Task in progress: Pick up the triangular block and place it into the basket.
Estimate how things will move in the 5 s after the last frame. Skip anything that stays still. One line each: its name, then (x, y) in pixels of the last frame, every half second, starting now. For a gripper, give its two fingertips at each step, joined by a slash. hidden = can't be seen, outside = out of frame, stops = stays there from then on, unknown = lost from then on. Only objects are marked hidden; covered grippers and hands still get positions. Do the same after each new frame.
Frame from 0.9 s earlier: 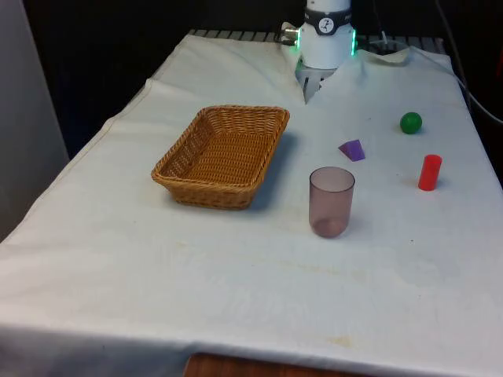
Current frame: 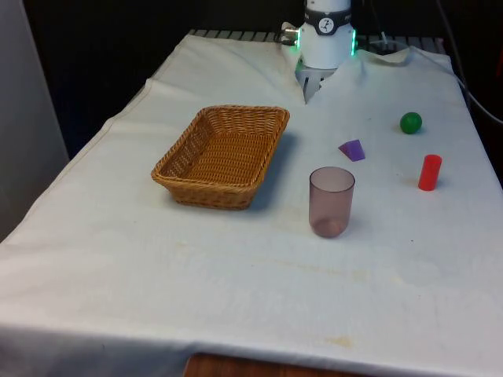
purple triangular block: (353, 150) (353, 150) (353, 150) (353, 150) (353, 150) (353, 150) (353, 150) (353, 150) (353, 144) (352, 136) (352, 129)
black two-finger gripper: outside outside (331, 47)/(386, 44) (340, 68)/(393, 64) (341, 82)/(392, 79) (343, 98)/(391, 96) (340, 121)/(385, 118) (332, 139)/(377, 136) (334, 139)/(371, 136) (338, 134)/(365, 132) (343, 130)/(360, 129)

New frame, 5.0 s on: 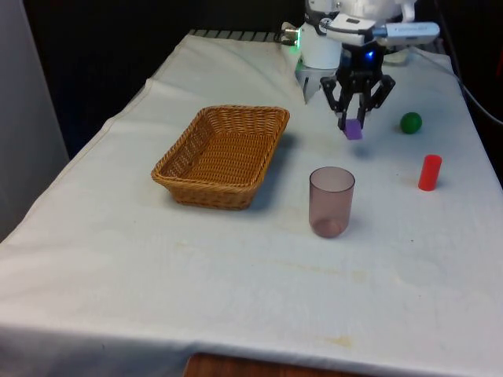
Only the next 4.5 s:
purple triangular block: (352, 129) (348, 116) (344, 104) (335, 94) (304, 98) (274, 106) (251, 129) (228, 152) (225, 156) (223, 159)
black two-finger gripper: (343, 130)/(360, 129) (338, 117)/(357, 116) (333, 104)/(353, 104) (323, 95)/(344, 95) (293, 99)/(313, 100) (263, 107)/(284, 108) (241, 129)/(261, 130) (218, 151)/(237, 152) (208, 142)/(247, 143) (203, 137)/(253, 138)

